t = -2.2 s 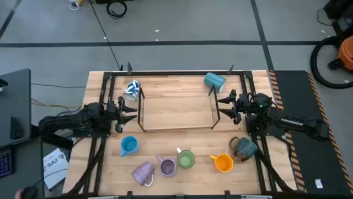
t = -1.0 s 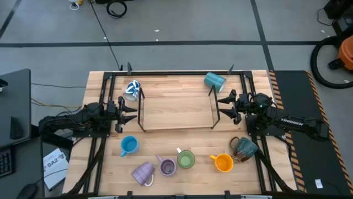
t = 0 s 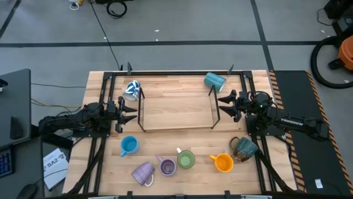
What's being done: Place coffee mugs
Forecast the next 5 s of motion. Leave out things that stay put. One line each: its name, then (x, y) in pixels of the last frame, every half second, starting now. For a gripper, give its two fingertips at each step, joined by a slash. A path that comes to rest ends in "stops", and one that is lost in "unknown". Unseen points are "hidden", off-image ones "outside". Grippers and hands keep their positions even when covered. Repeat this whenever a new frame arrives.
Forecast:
robot's right gripper: (218, 105)/(218, 98) (224, 98)/(223, 90) (223, 79)/(229, 73) (225, 76)/(232, 70) (228, 79)/(234, 72) (228, 84)/(232, 77) (225, 82)/(229, 76) (221, 83)/(225, 77) (220, 82)/(222, 78) (219, 80)/(220, 79) (219, 82)/(220, 81)

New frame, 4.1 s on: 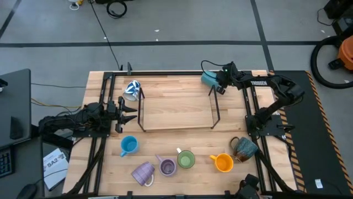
teal mug with white interior: (212, 80) (212, 81) (213, 82) (213, 83) (213, 78) (212, 72) (208, 78) (201, 91) (199, 95) (201, 97) (203, 98)
robot's right gripper: (220, 82)/(221, 79) (219, 80)/(220, 79) (220, 82)/(220, 81) (222, 81)/(223, 81) (225, 73)/(226, 72) (225, 63)/(226, 63) (213, 75)/(213, 74) (205, 86)/(205, 85) (203, 88)/(203, 87) (204, 89)/(204, 88) (207, 91)/(207, 90)

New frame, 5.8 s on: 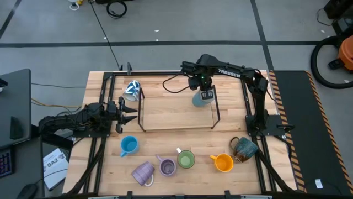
robot's left gripper: (138, 111)/(138, 116) (138, 111)/(138, 116) (138, 111)/(138, 116) (138, 111)/(138, 116) (138, 111)/(138, 116) (132, 97)/(133, 102) (126, 89)/(129, 93) (127, 89)/(130, 92) (124, 90)/(128, 93) stops
robot's right gripper: (207, 90)/(206, 88) (206, 91)/(206, 88) (206, 89)/(206, 85) (207, 89)/(206, 85) (209, 84)/(209, 79) (213, 80)/(213, 75) (216, 89)/(217, 84) stops

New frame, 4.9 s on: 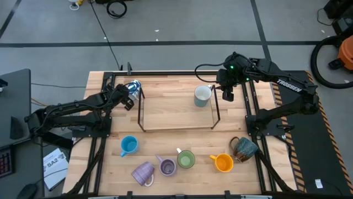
blue and white patterned mug: (132, 90) (132, 90) (133, 90) (134, 89) (136, 89) (138, 85) (143, 74) (148, 62) (164, 80) (178, 100) (179, 101)
robot's left gripper: (124, 90)/(128, 94) (124, 91)/(127, 94) (126, 88)/(129, 92) (127, 90)/(129, 92) (128, 90)/(129, 90) (130, 86)/(130, 86) (128, 74)/(129, 74) (138, 59)/(139, 59) (156, 74)/(157, 75) (170, 95)/(170, 96) (167, 98)/(167, 98)

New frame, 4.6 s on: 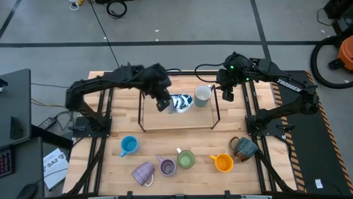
blue and white patterned mug: (180, 103) (179, 100) (178, 97) (179, 96) (180, 96) (182, 96) (183, 96) stops
robot's left gripper: (170, 98)/(170, 98) (167, 97)/(168, 97) (169, 98)/(170, 98) (171, 98)/(172, 98) (172, 98)/(173, 98) (174, 99)/(175, 99) (174, 99)/(175, 98) (174, 98)/(175, 98) (174, 97)/(177, 97) stops
robot's right gripper: (216, 89)/(216, 84) (216, 89)/(216, 84) (213, 87)/(214, 82) (209, 85)/(209, 80) stops

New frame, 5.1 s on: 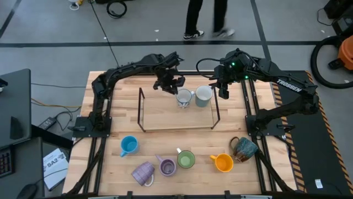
robot's left gripper: (175, 94)/(177, 94) (164, 95)/(166, 97) (173, 100)/(175, 103) (178, 99)/(180, 102) (174, 103)/(175, 106) (172, 123)/(172, 126) (175, 134)/(175, 138) (178, 136)/(178, 139) stops
robot's right gripper: (209, 85)/(209, 80) (209, 85)/(209, 80) (209, 86)/(209, 80) (209, 86)/(209, 81) (215, 94)/(215, 89) (231, 110)/(231, 106) (241, 126)/(243, 123) (248, 133)/(251, 130) (249, 138)/(251, 135) (249, 139)/(252, 136) (246, 145)/(249, 141)

